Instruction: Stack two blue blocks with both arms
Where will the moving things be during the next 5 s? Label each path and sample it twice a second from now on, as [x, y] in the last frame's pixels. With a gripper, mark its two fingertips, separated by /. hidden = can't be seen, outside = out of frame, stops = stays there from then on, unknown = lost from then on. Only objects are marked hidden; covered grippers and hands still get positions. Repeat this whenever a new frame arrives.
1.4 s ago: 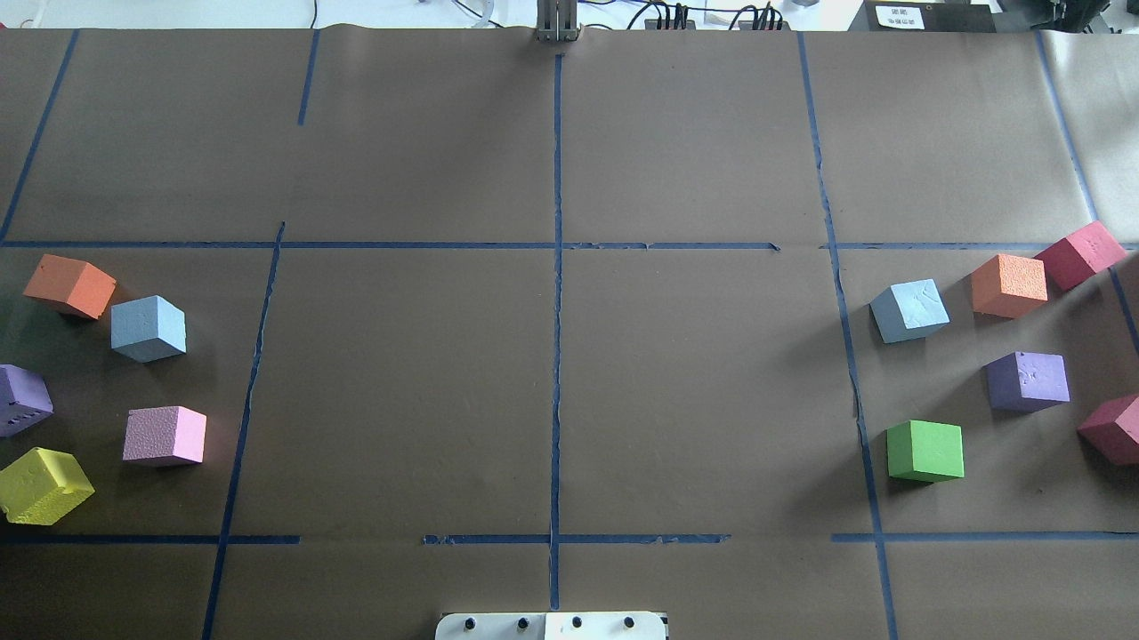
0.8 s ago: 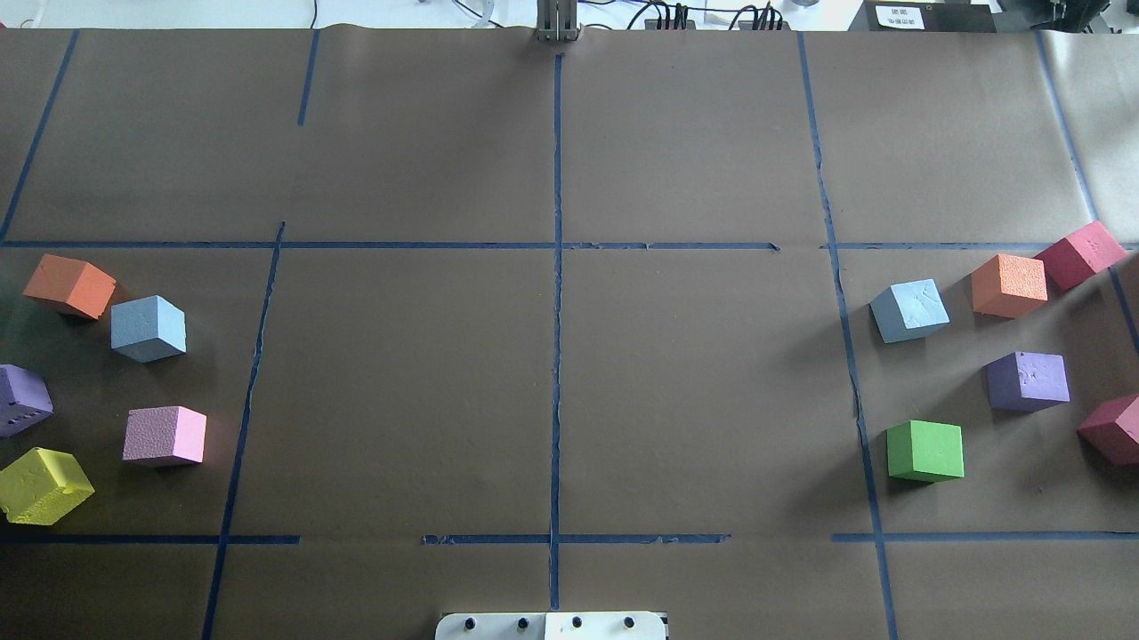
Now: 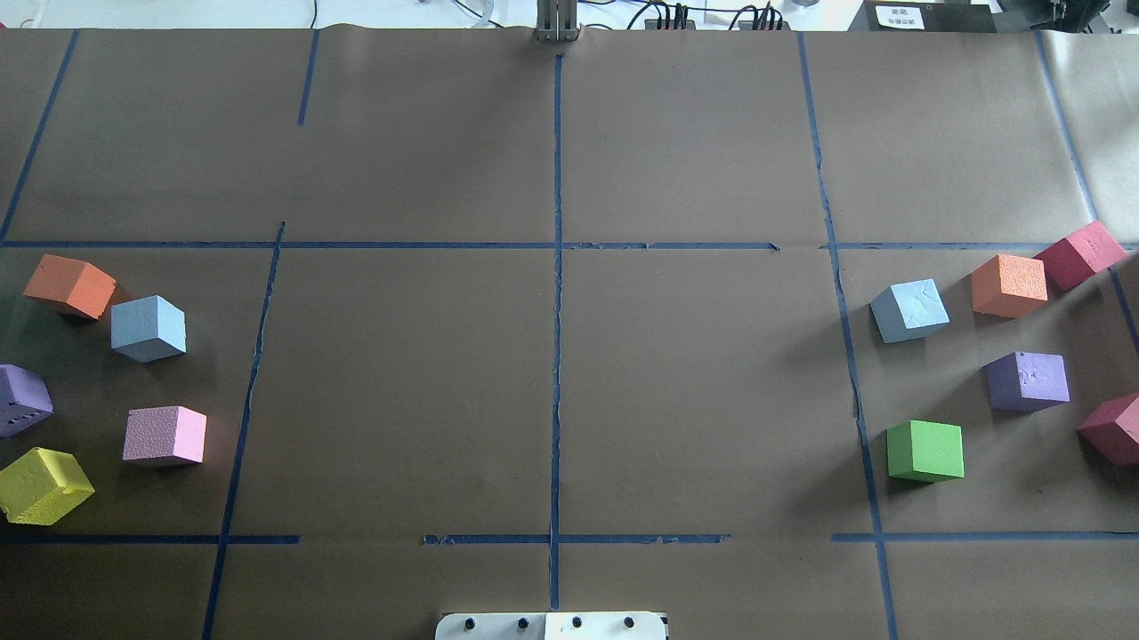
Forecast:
light blue block: [909, 311] [909, 311] [909, 311] [909, 311] [909, 311] [909, 311] [909, 311] [909, 311] [910, 310] [907, 300] [771, 284]
robot's right gripper: outside outside outside [1007, 179]/[1077, 182] [929, 249]/[997, 244] [893, 289]/[959, 278] [882, 307]/[945, 295] [875, 315]/[935, 303] [883, 312]/[922, 305] [858, 284]/[897, 278] [692, 286]/[735, 285]

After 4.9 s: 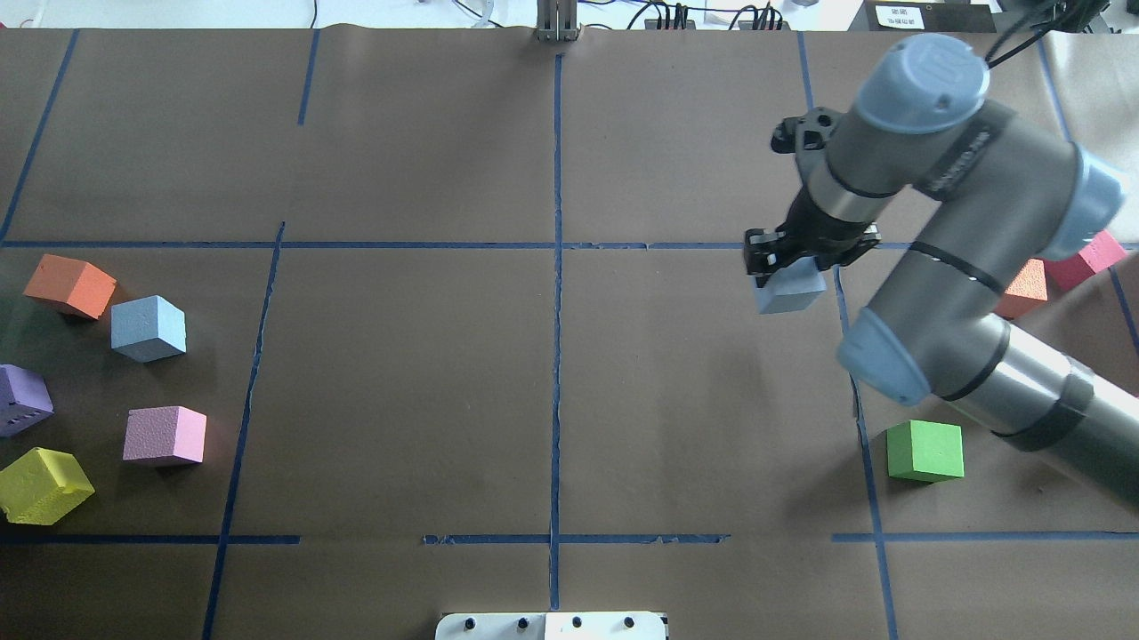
light blue block: [787, 283] [710, 291] [634, 299] [558, 307] stops
robot's left gripper: outside outside outside outside outside outside outside/[57, 270] [77, 305]/[147, 294] [106, 326]/[174, 315] [120, 341]/[185, 331] [139, 346]/[180, 339]
robot's right gripper: [728, 283]/[771, 280] [591, 294]/[632, 297] [542, 297]/[581, 302] [535, 304]/[576, 309] [522, 300]/[586, 306] [534, 270]/[602, 277] [624, 221]/[702, 223] [738, 178]/[820, 176] [781, 162]/[864, 159] [799, 146]/[883, 144] [834, 126]/[919, 125]

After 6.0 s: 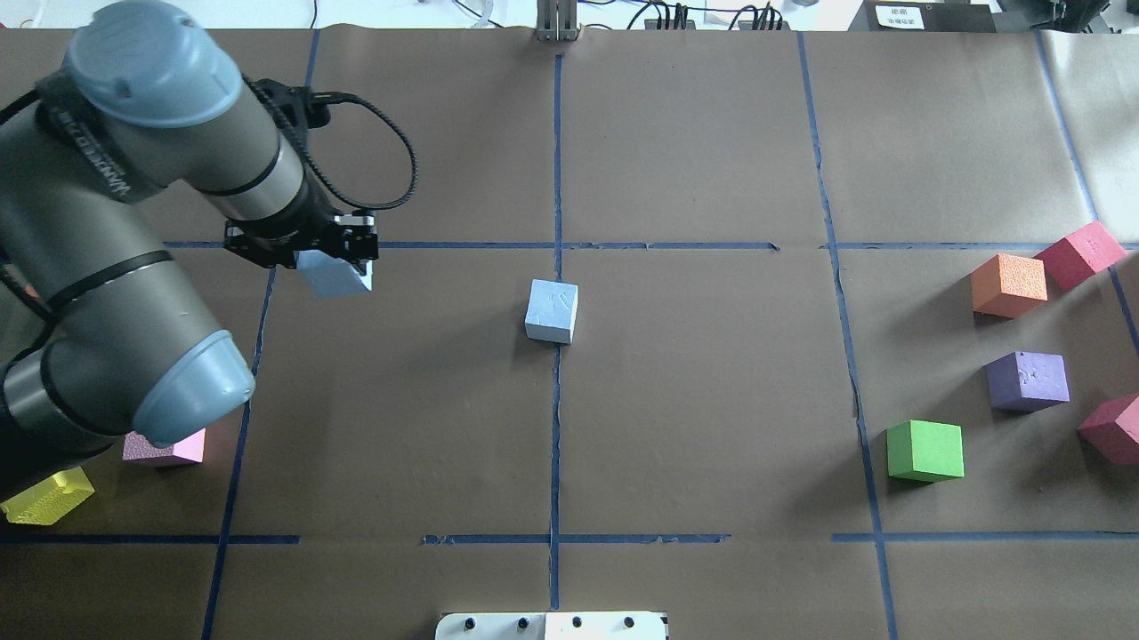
light blue block: [335, 267] [444, 257] [526, 254] [538, 269] [544, 286] [548, 298] stops
robot's left gripper: [325, 271]/[370, 268] [459, 258]/[502, 257] [511, 260]/[552, 261] [523, 279]/[563, 283] [527, 295]/[566, 299] [531, 305]/[570, 310] [529, 303]/[580, 309] [518, 291]/[587, 297] [481, 256]/[557, 257] [339, 244]/[419, 248] [136, 183]/[216, 201]

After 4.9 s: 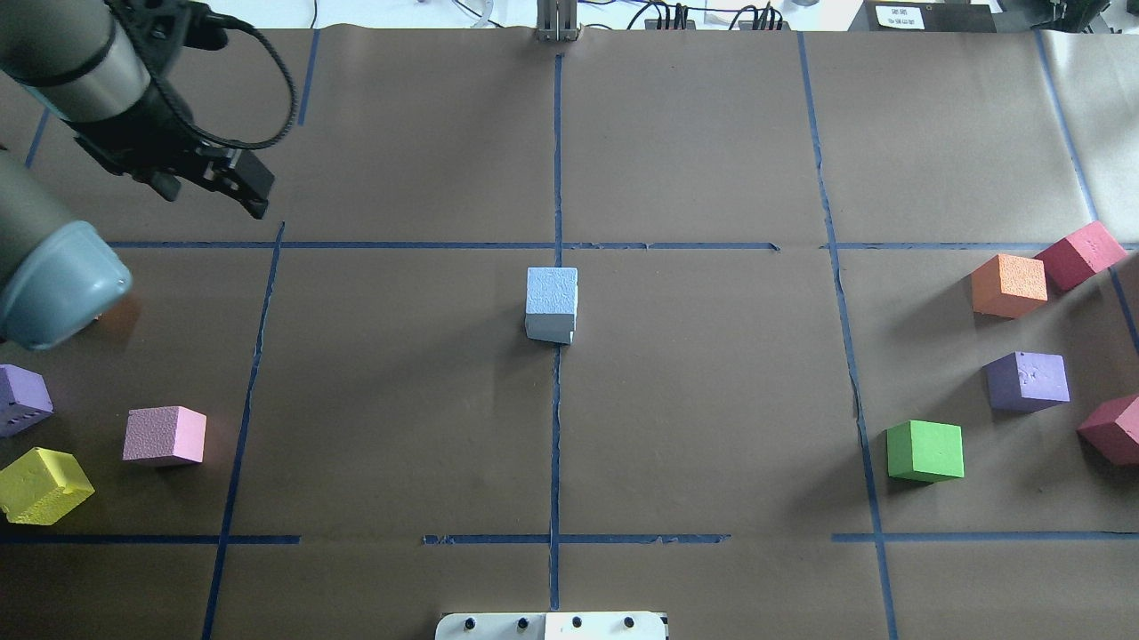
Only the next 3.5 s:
robot's left gripper: [177, 194]/[257, 210] outside/[37, 177] outside outside outside outside stops

